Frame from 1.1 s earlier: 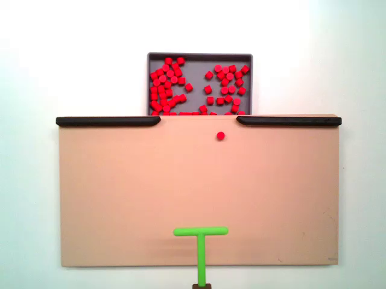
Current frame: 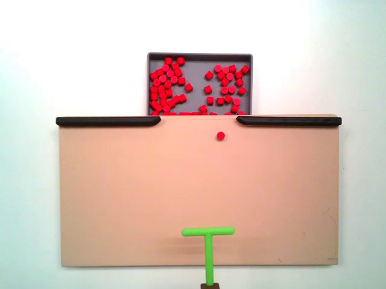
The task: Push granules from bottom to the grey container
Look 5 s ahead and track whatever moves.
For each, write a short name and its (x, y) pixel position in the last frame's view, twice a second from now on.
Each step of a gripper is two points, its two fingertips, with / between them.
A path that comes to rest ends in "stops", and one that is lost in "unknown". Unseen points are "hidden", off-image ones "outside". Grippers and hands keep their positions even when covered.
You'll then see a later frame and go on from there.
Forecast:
green T-shaped pusher with brown handle: (209, 269) (210, 269) (210, 269) (210, 265) (213, 254) (216, 240) (216, 229) (218, 221) (213, 216) (212, 213) (213, 202)
black robot gripper: outside outside outside outside outside (205, 269)/(228, 269) (206, 256)/(228, 256) (209, 250)/(231, 249) (203, 243)/(224, 243) (202, 239)/(223, 239) (204, 228)/(225, 228)

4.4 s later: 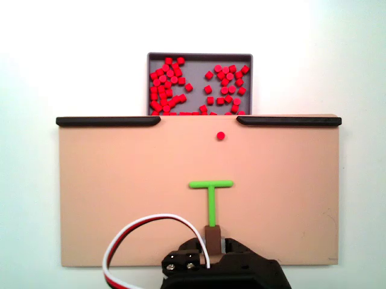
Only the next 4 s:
red cylindrical granule: (221, 136) (221, 136) (221, 136) (221, 135) (219, 119) (218, 111) stops
green T-shaped pusher with brown handle: (212, 215) (213, 204) (215, 194) (216, 178) (215, 158) (215, 140) (202, 140) (191, 213) (191, 273)
black robot gripper: (202, 241)/(223, 241) (204, 230)/(225, 230) (205, 218)/(226, 218) (206, 203)/(228, 203) (205, 182)/(226, 182) (204, 163)/(226, 163) (191, 163)/(213, 163) (179, 247)/(204, 247) outside

